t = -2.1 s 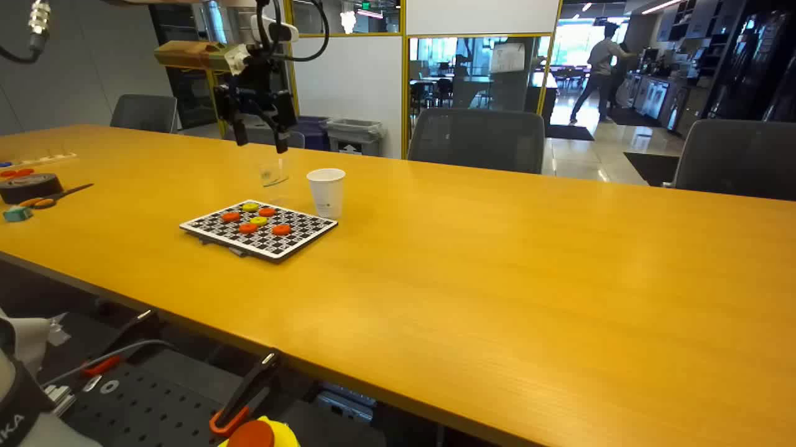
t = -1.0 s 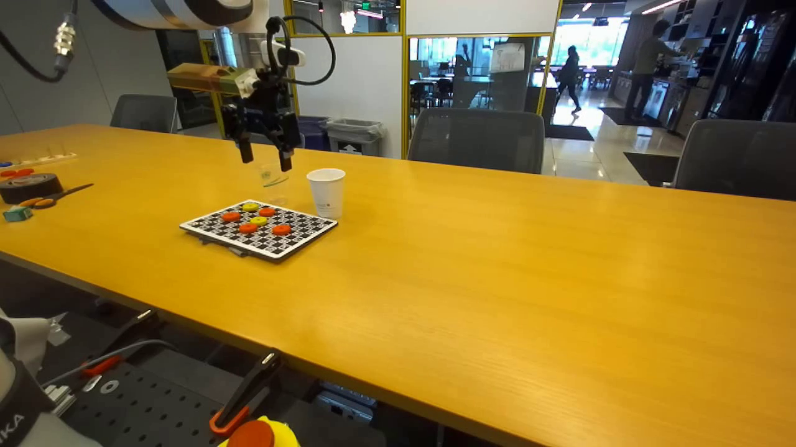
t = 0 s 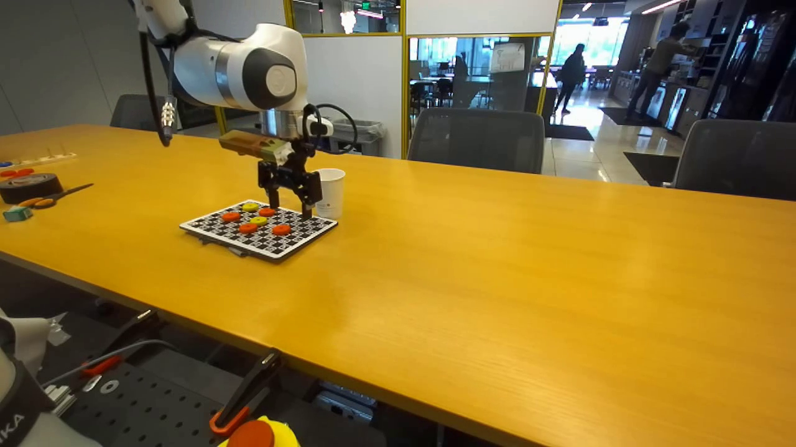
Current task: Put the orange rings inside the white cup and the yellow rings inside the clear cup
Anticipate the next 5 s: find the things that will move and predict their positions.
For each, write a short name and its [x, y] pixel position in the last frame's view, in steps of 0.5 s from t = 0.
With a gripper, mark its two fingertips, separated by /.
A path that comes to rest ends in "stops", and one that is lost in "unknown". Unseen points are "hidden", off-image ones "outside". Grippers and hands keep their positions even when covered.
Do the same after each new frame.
orange ring: [281, 230] [281, 230] [281, 230] [281, 230] [281, 230] [282, 229] [283, 229] [286, 215] [295, 175] [306, 153] [315, 151]
gripper: [306, 219]/[276, 209] [303, 236]/[275, 224] [301, 236]/[273, 224] [299, 235]/[274, 224] [300, 233]/[276, 222] [298, 235]/[274, 225] [292, 234]/[281, 229] [294, 224]/[284, 220] [304, 179]/[293, 175] [319, 150]/[306, 147] [323, 153]/[311, 149]

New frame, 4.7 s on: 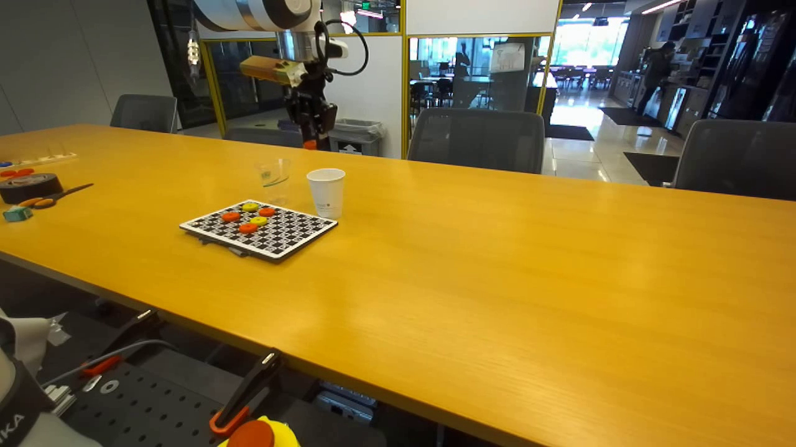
orange ring: [311, 145] [318, 157] [323, 165] [326, 168] hidden hidden hidden hidden hidden hidden hidden
gripper: [322, 149]/[310, 145] [326, 160]/[314, 156] [334, 172]/[322, 168] [336, 173]/[321, 167] [336, 169]/[310, 159] [291, 188]/[262, 179] [284, 211]/[250, 208] [275, 221]/[242, 217] [265, 229]/[232, 222] stops

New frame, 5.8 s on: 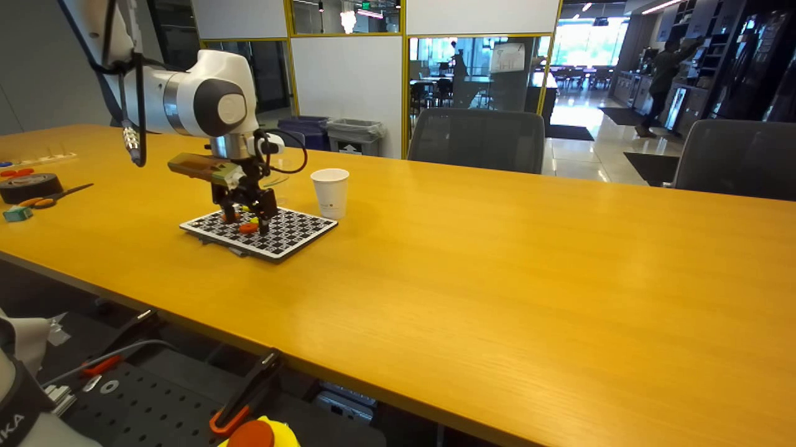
orange ring: [249, 228] [249, 228] [250, 228] [255, 224] [267, 210] [286, 190] [309, 167] [322, 165] hidden hidden hidden
gripper: [263, 232]/[232, 223] [264, 232]/[233, 223] [259, 233]/[240, 227] [258, 232]/[244, 228] [271, 217]/[258, 213] [293, 184]/[279, 181] [317, 164]/[304, 161] [332, 170]/[319, 168] [337, 172]/[316, 167] [323, 180]/[293, 174] [287, 199]/[255, 192]

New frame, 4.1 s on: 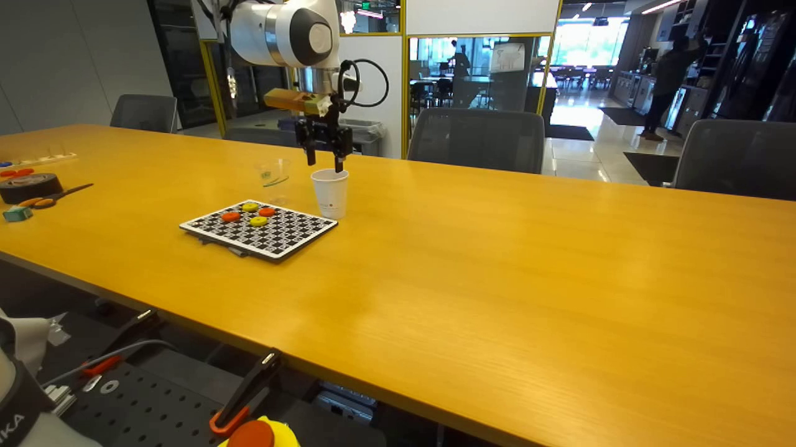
yellow ring: [259, 221] [259, 221] [259, 221] [259, 221] [259, 221] [259, 221] [259, 221] [260, 221] [262, 215] [267, 184] [262, 169]
gripper: [339, 172]/[313, 166] [312, 185]/[282, 178] [282, 202]/[249, 196] [276, 209]/[244, 202] [277, 220]/[246, 213] [277, 226]/[245, 218] [276, 225]/[244, 217] [272, 225]/[251, 220] [271, 221]/[257, 218] [277, 185]/[262, 182] [273, 157]/[258, 156]

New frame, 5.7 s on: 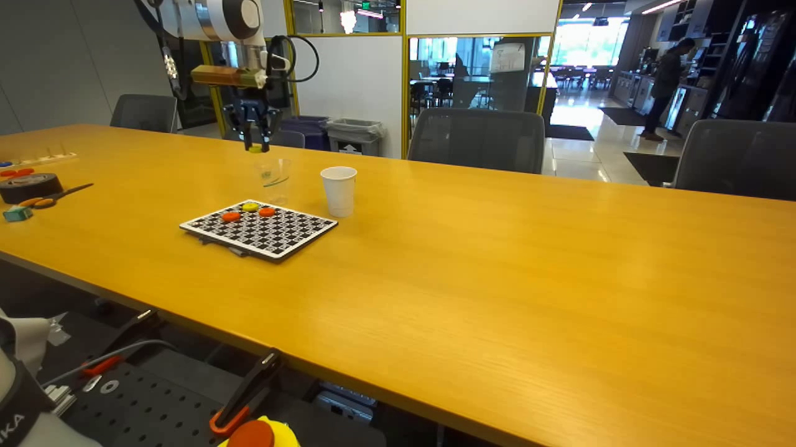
yellow ring: [256, 149] [254, 151] [261, 154] [276, 180] [284, 199] [282, 199] [282, 199] [282, 199] hidden hidden hidden
gripper: [267, 151]/[252, 150] [264, 153]/[249, 152] [271, 156]/[257, 155] [281, 157]/[259, 155] [281, 160]/[249, 158] [270, 172]/[238, 172] [271, 189]/[239, 188] [282, 198]/[251, 195] [281, 212]/[250, 206] [282, 215]/[252, 208] [280, 214]/[257, 209]

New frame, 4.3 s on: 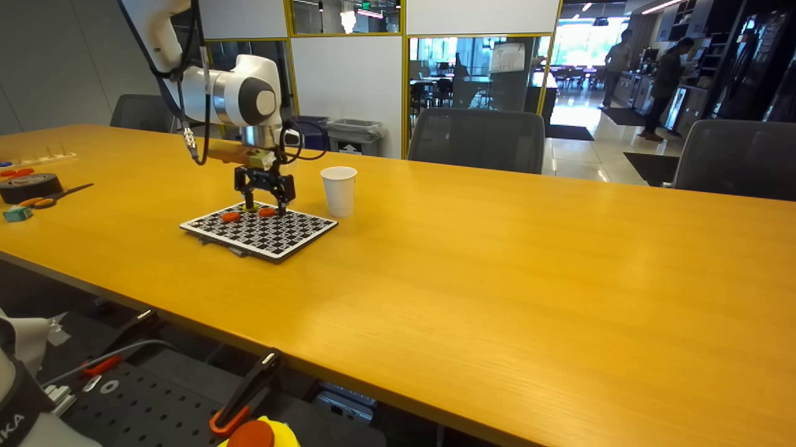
orange ring: [266, 212] [266, 212] [268, 212] [275, 201] [290, 174] [312, 154] [323, 156] [331, 160] hidden hidden hidden
gripper: [281, 215]/[251, 208] [283, 214]/[253, 208] [279, 214]/[264, 211] [281, 210]/[268, 207] [300, 171]/[286, 168] [322, 156]/[309, 154] [333, 159]/[320, 156] [340, 163]/[327, 160] [351, 167]/[328, 162] [332, 174]/[303, 168] [276, 189]/[245, 183]

